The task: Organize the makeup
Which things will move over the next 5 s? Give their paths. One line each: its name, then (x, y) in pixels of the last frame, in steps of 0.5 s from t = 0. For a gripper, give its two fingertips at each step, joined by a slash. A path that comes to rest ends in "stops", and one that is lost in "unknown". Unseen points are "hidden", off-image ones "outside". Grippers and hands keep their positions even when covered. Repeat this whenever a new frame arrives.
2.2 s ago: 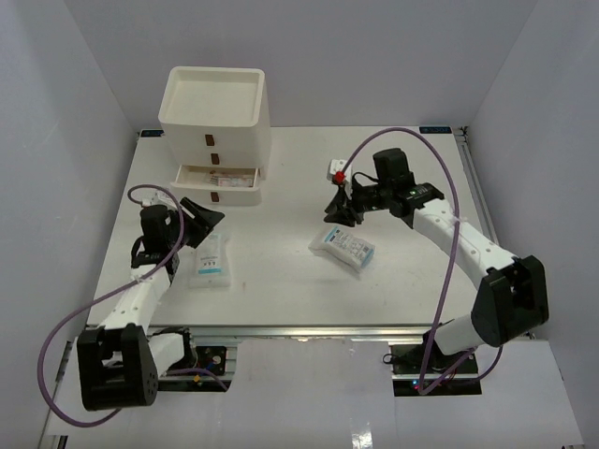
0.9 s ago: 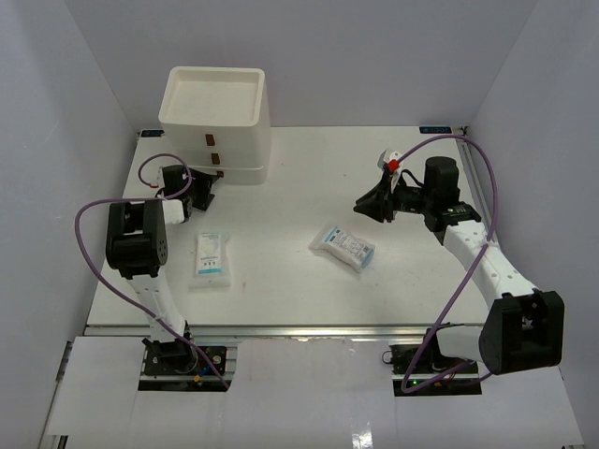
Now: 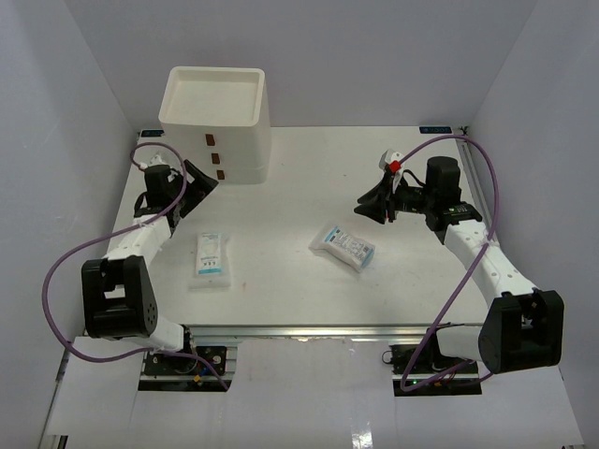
white and blue cotton pad packet: (211, 259) (211, 259) (211, 259) (217, 236) (227, 200) (236, 154) (237, 81) (237, 89) (236, 93) stops
robot's left gripper: (197, 201)/(215, 183) (205, 246)/(229, 231) (205, 252)/(223, 244) (210, 254)/(220, 251) (224, 250)/(228, 248) (235, 148)/(239, 146) (234, 72)/(238, 70) (230, 80)/(234, 79) (221, 83)/(245, 76) (220, 98)/(251, 95) (235, 196)/(259, 202)
robot's right gripper: (354, 209)/(357, 200) (354, 208)/(358, 199) (354, 208)/(358, 199) (354, 208)/(358, 199) (354, 208)/(358, 199) (354, 208)/(358, 199) (355, 209)/(359, 199) (355, 210)/(359, 201) (358, 210)/(363, 198) (357, 215)/(364, 199) (337, 246)/(348, 229)

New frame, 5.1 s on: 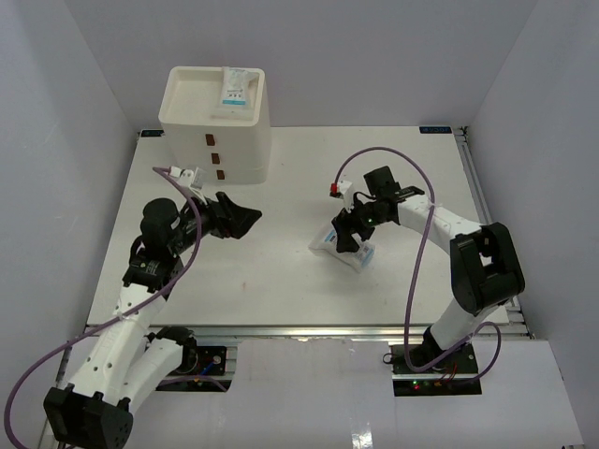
white and blue cotton pad packet: (344, 247) (344, 245) (345, 226) (340, 226) (334, 222) (291, 182) (210, 96) (199, 92) (192, 90) (197, 87) (208, 80)
robot's left gripper: (239, 206)/(260, 211) (257, 235)/(270, 234) (295, 250)/(306, 249) (328, 228)/(338, 226) (333, 227)/(336, 227) (287, 174)/(291, 174) (202, 102)/(208, 101) (177, 93)/(183, 91) (175, 94)/(205, 88) (174, 75)/(205, 67) (185, 71)/(215, 63)
robot's right gripper: (337, 250)/(349, 233) (345, 246)/(347, 243) (345, 228)/(346, 225) (341, 227)/(342, 224) (342, 229)/(344, 220) (355, 222)/(361, 207) (356, 223)/(364, 208) stops

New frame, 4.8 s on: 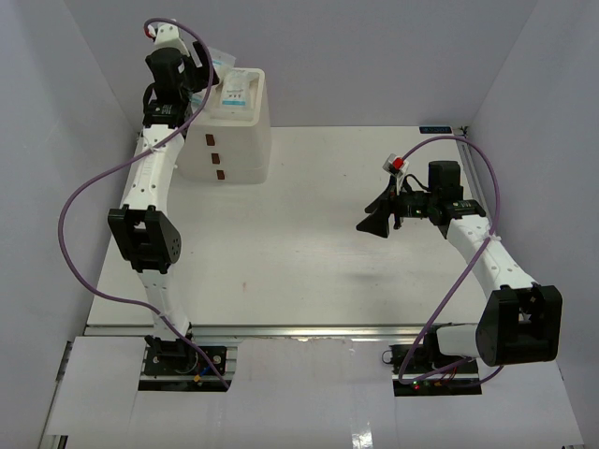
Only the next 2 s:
robot's left gripper: (180, 73)/(210, 65) (210, 96)/(237, 92) (238, 203)/(255, 212) (238, 221)/(255, 237) (235, 220)/(254, 235)
robot's right gripper: (356, 226)/(365, 210) (361, 222)/(372, 207) (384, 212)/(404, 194) (392, 234)/(415, 218) (394, 232)/(418, 218)

